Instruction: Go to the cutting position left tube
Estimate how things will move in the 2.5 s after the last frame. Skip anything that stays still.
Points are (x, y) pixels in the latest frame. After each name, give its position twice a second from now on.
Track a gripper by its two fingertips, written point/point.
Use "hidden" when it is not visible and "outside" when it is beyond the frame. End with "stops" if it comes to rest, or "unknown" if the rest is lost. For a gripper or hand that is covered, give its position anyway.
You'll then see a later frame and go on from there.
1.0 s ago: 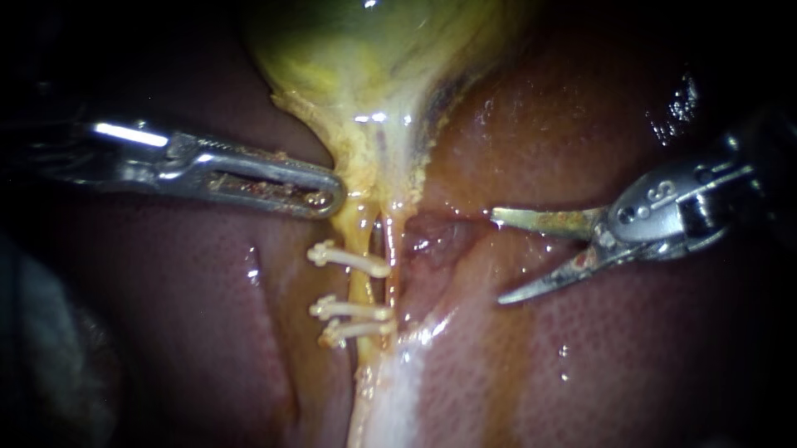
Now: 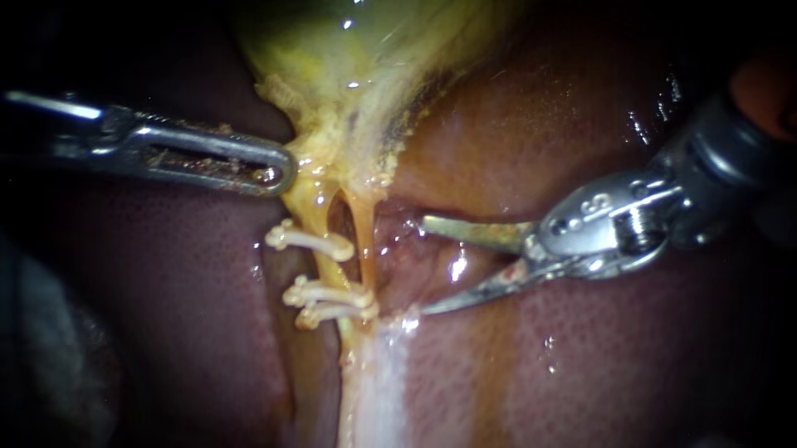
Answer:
yellow tube with white clips: (329, 265) (327, 265) (329, 266) (319, 267) (314, 268) (310, 268)
right gripper: (425, 223)/(421, 311) (345, 254)/(340, 336) (337, 246)/(334, 321) (316, 265)/(298, 332) (293, 276)/(263, 323) (274, 284)/(235, 311)

